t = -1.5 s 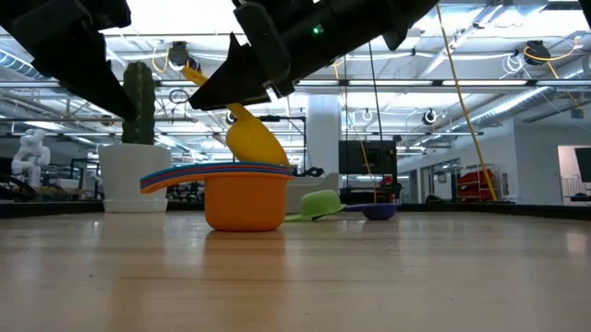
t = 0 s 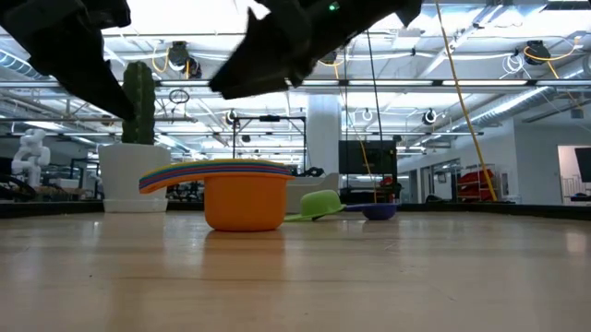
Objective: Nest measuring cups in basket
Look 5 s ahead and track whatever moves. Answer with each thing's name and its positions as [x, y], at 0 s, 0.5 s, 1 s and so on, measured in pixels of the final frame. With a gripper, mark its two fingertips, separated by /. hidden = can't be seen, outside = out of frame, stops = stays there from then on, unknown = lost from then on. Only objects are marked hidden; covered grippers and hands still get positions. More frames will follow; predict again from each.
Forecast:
green measuring cup: [317, 206] [317, 206] [317, 206] [315, 206] [302, 208] [286, 210] [285, 210] [288, 210] [292, 193] [297, 149] [302, 106]
robot's left gripper: [135, 118]/[133, 112] [144, 107]/[139, 97] [153, 101]/[150, 87] [159, 96]/[156, 82] [174, 95]/[174, 82] [174, 95]/[174, 81] [179, 88]/[179, 73] [179, 89]/[178, 73] [179, 89]/[178, 74] [180, 88]/[179, 72] [183, 84]/[176, 76]
robot's right gripper: [213, 89]/[226, 97] [285, 148]/[290, 146] [301, 165]/[302, 168] [317, 191]/[314, 191] [316, 202]/[314, 200] [295, 188]/[295, 188] [270, 199]/[273, 199] [270, 220]/[273, 216] [283, 223]/[284, 218] [280, 199]/[283, 195] [296, 113]/[298, 119]

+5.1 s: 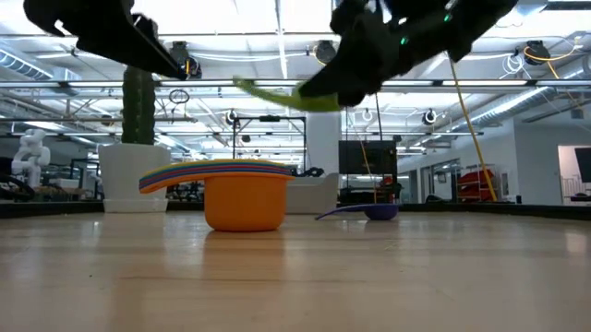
green measuring cup: [303, 97] [309, 61] [316, 25] [317, 25] [316, 27] [297, 21] [280, 11] hidden hidden [280, 1] [258, 28]
robot's left gripper: [187, 79]/[176, 75] [231, 13]/[206, 34] [251, 2]/[229, 28] outside outside outside outside outside outside outside outside
robot's right gripper: [300, 95]/[301, 105] [312, 23]/[304, 63] [318, 3]/[309, 53] [318, 2]/[309, 53] [318, 2]/[309, 55] outside/[290, 17] [327, 6]/[318, 40] outside/[321, 9] outside outside [306, 18]/[306, 19]

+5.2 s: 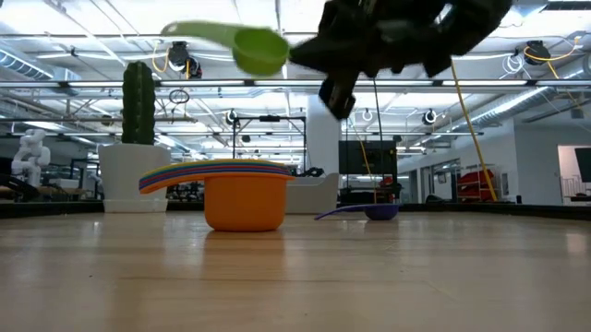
green measuring cup: [244, 46] [224, 113] [225, 135] [227, 163] [229, 168] stops
robot's left gripper: outside outside [132, 1]/outside [132, 1]/outside [138, 9]/outside [159, 50]/[120, 16] [185, 175]/[177, 179] [150, 158]/[146, 161] [132, 148]/[126, 149] [176, 179]/[166, 184] [174, 190]/[163, 192]
robot's right gripper: [294, 50]/[294, 50] [276, 116]/[276, 116] [276, 135]/[276, 137] [277, 145]/[276, 155] [274, 128]/[274, 151] [285, 89]/[289, 104] [299, 27]/[302, 43] [302, 38]/[305, 52] [302, 38]/[305, 53] [303, 32]/[306, 48] [303, 28]/[305, 45]

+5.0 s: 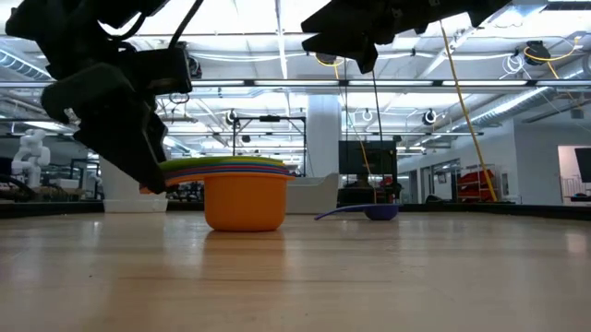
purple measuring spoon: [371, 211] [371, 211] [371, 211] [371, 211] [372, 212] [373, 212] [371, 211] [367, 207] [321, 129] [275, 64] [239, 73]
robot's left gripper: [174, 190]/[163, 192] [166, 194]/[158, 193] [164, 195]/[154, 194] [181, 185]/[172, 183] [170, 190]/[154, 189] [137, 203]/[117, 207] [136, 203]/[116, 207] [137, 203]/[116, 207] [109, 211]/[86, 221] [83, 205]/[61, 221] [99, 133]/[81, 133]
robot's right gripper: [303, 28]/[305, 45] [306, 36]/[307, 52] [308, 43]/[310, 58] [336, 104]/[339, 110] [377, 171]/[379, 169] [382, 202]/[382, 198] [377, 213]/[376, 207] [375, 210]/[375, 209] [326, 131]/[326, 131] [290, 49]/[290, 49] [246, 52]/[246, 53]

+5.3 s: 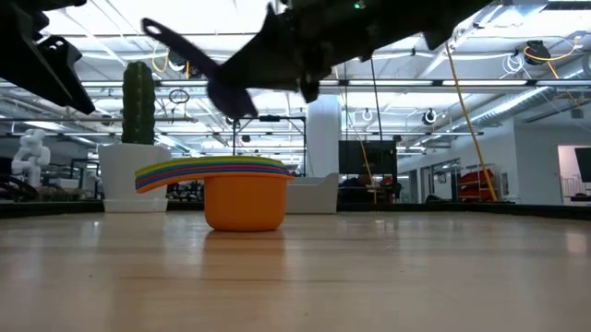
yellow measuring cup: [232, 173] [232, 173] [232, 173] [232, 173] [230, 173] [228, 173] [229, 165] [245, 171] stops
green measuring cup: [229, 169] [229, 169] [229, 169] [229, 169] [227, 168] [226, 168] [226, 161] [243, 166] stops
purple measuring spoon: [212, 79] [217, 124] [222, 136] [223, 162] [221, 162] [220, 161] [219, 158] [236, 160] stops
orange measuring cup: [237, 198] [237, 198] [237, 198] [237, 198] [236, 198] [235, 197] [238, 191] [250, 199] stops
blue measuring cup: [235, 191] [235, 191] [235, 191] [235, 191] [234, 190] [233, 190] [235, 184] [248, 191] stops
red measuring cup: [235, 184] [235, 184] [235, 184] [235, 184] [233, 184] [231, 184] [234, 177] [248, 184] stops
teal measuring cup: [233, 179] [233, 179] [233, 179] [233, 179] [231, 178] [229, 178] [231, 171] [246, 177] stops
robot's left gripper: [93, 111]/[68, 103] [94, 108]/[68, 100] [95, 107]/[70, 99] [105, 100]/[87, 88] [163, 68]/[155, 42] [181, 147]/[176, 139] [189, 180]/[192, 182] [197, 152]/[188, 151] [214, 167]/[194, 165] [225, 174]/[202, 177] [222, 177]/[198, 174]
robot's right gripper: [225, 79]/[226, 80] [224, 123]/[225, 124] [233, 136]/[234, 137] [232, 136]/[236, 139] [240, 110]/[244, 114] [319, 46]/[319, 52] [346, 29]/[346, 36] [347, 35]/[346, 41] [345, 50]/[344, 55] [336, 46]/[335, 49] [329, 39]/[329, 42]

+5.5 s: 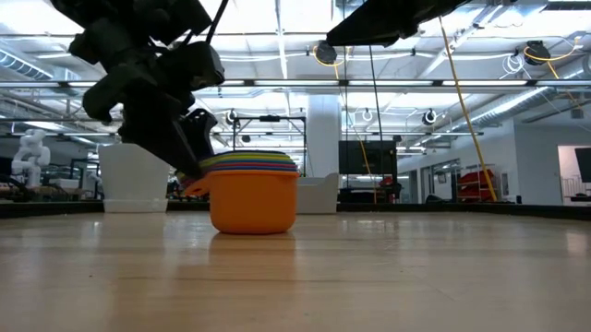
yellow measuring cup: [244, 170] [248, 170] [253, 171] stops
green measuring cup: [242, 165] [246, 166] [250, 166] stops
purple measuring spoon: [237, 160] [241, 160] [246, 160] stops
orange measuring cup: [248, 199] [254, 199] [260, 199] [260, 199] [260, 199] [260, 199] [261, 199] [263, 193] [262, 196] stops
blue measuring cup: [247, 191] [253, 191] [259, 191] [259, 191] [259, 191] [259, 191] [259, 190] [261, 185] [260, 187] stops
red measuring cup: [246, 184] [251, 184] [257, 184] [257, 184] [257, 184] [257, 184] [258, 183] [260, 178] [258, 179] stops
teal measuring cup: [245, 176] [250, 177] [255, 177] stops
robot's left gripper: [218, 178]/[198, 176] [206, 177]/[181, 176] [216, 186]/[199, 189] [211, 202]/[193, 208] [218, 210]/[205, 217] [222, 207]/[210, 211] [218, 199]/[209, 201] [218, 197]/[210, 199] [217, 199]/[207, 199] [224, 187]/[210, 182] [224, 183]/[212, 180]

